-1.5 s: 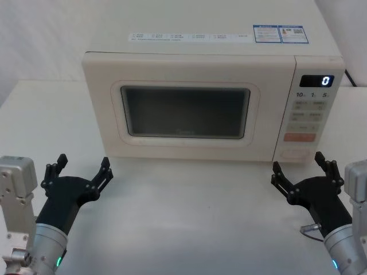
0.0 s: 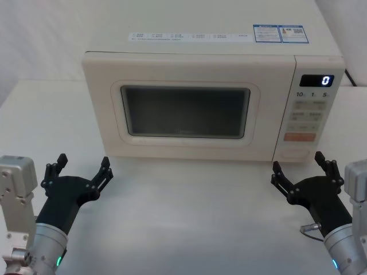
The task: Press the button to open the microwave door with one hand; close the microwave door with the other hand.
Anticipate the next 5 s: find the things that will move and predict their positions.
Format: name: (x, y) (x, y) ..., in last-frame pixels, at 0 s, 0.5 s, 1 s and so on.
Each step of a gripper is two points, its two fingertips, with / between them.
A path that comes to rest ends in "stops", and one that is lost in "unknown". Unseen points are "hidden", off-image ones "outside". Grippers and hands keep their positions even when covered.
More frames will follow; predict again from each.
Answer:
right gripper: (276, 163)/(318, 154) (280, 162)/(313, 154) (285, 160)/(309, 155) (294, 159)/(302, 158) (296, 158)/(302, 157) (296, 159)/(300, 158) (293, 160)/(298, 159) (291, 161)/(295, 160) (289, 158)/(294, 158) (290, 155)/(294, 154) (292, 152)/(296, 151)

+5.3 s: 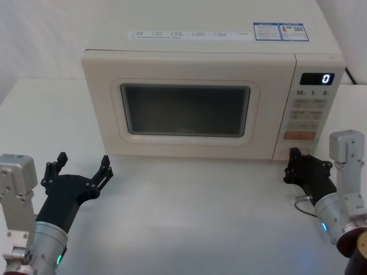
white microwave door: (189, 105) (189, 105) (189, 105) (188, 106) (180, 143) (129, 170) (123, 170) (118, 170) stops
right gripper: (292, 150)/(296, 149) (292, 150)/(297, 149) (291, 148)/(296, 148) (290, 150)/(295, 149) (289, 150)/(294, 149) (294, 150)/(299, 150) (300, 155)/(305, 154) (304, 160)/(312, 158) (298, 165)/(319, 157) (293, 170)/(326, 155) (291, 172)/(329, 154)

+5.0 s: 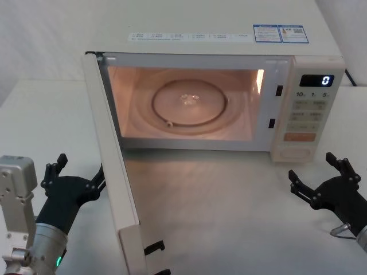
left gripper: (64, 156)/(106, 159) (64, 156)/(106, 159) (64, 156)/(106, 159) (64, 156)/(106, 159) (64, 156)/(106, 159) (64, 156)/(106, 159) (64, 156)/(106, 159) (64, 156)/(106, 159) (68, 155)/(102, 158) (75, 156)/(93, 158) (81, 158)/(85, 159)

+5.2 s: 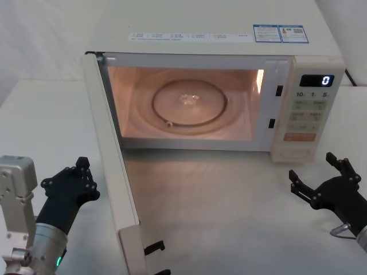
white microwave door: (118, 170) (118, 170) (118, 170) (118, 170) (120, 170) (140, 168) (170, 150) (184, 133) (187, 125) (190, 117) (190, 111)
left gripper: (81, 158)/(85, 159) (82, 158)/(87, 158) (78, 152)/(83, 153) (70, 143)/(75, 144) (70, 134)/(76, 136) (103, 126)/(108, 128) (142, 111)/(147, 113) (168, 101)/(173, 104) (180, 94)/(185, 96) (193, 87)/(198, 89) (193, 81)/(198, 83)

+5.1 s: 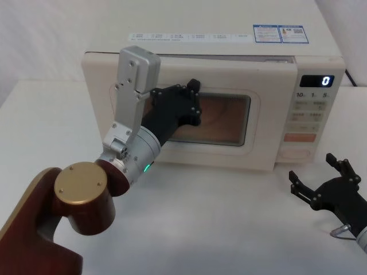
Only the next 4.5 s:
left gripper: (193, 80)/(198, 82) (196, 77)/(201, 78) (194, 77)/(199, 79) (189, 83)/(193, 85) (174, 100)/(179, 103) (148, 111)/(174, 117) (131, 127)/(162, 134) (114, 142)/(150, 150) (106, 151)/(144, 159) (103, 157)/(141, 164)

